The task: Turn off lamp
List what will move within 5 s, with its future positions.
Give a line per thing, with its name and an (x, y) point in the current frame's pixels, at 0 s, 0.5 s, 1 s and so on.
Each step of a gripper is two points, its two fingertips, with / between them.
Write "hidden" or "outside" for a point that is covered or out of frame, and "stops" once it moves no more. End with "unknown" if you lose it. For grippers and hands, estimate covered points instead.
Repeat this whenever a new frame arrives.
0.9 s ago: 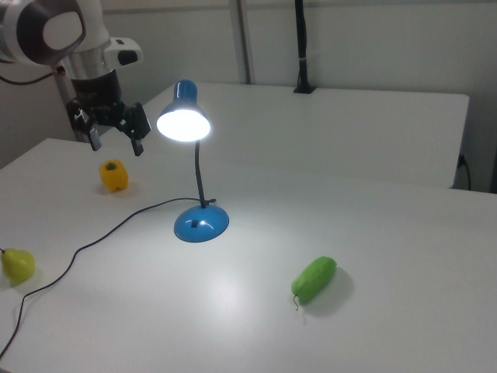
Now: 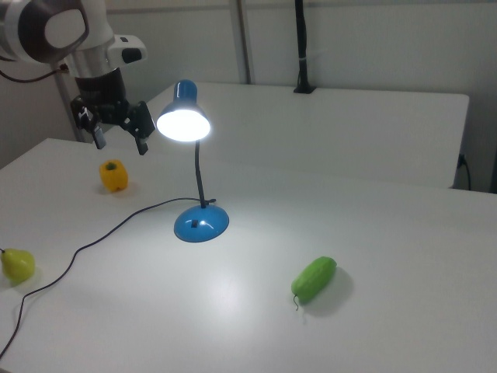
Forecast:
gripper: (144, 152)/(106, 148) (142, 155)/(115, 152) (129, 156)/(128, 155) (125, 156)/(124, 156) (125, 167)/(124, 167) (141, 194)/(140, 194) (161, 206)/(161, 206) (180, 215)/(180, 215) (192, 220)/(192, 220) (197, 222)/(196, 222) (198, 225)/(198, 224)

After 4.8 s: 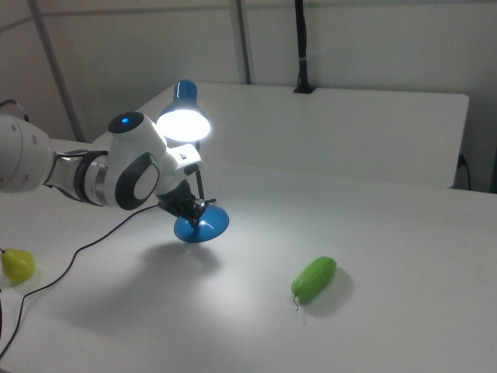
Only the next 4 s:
gripper: (197, 224)/(197, 224) (198, 225)/(198, 225) (198, 226)/(198, 226) (198, 228)/(198, 228) (192, 239)/(191, 239) (162, 242)/(161, 242) (136, 221)/(103, 218) (110, 181)/(75, 173) (108, 160)/(77, 150)

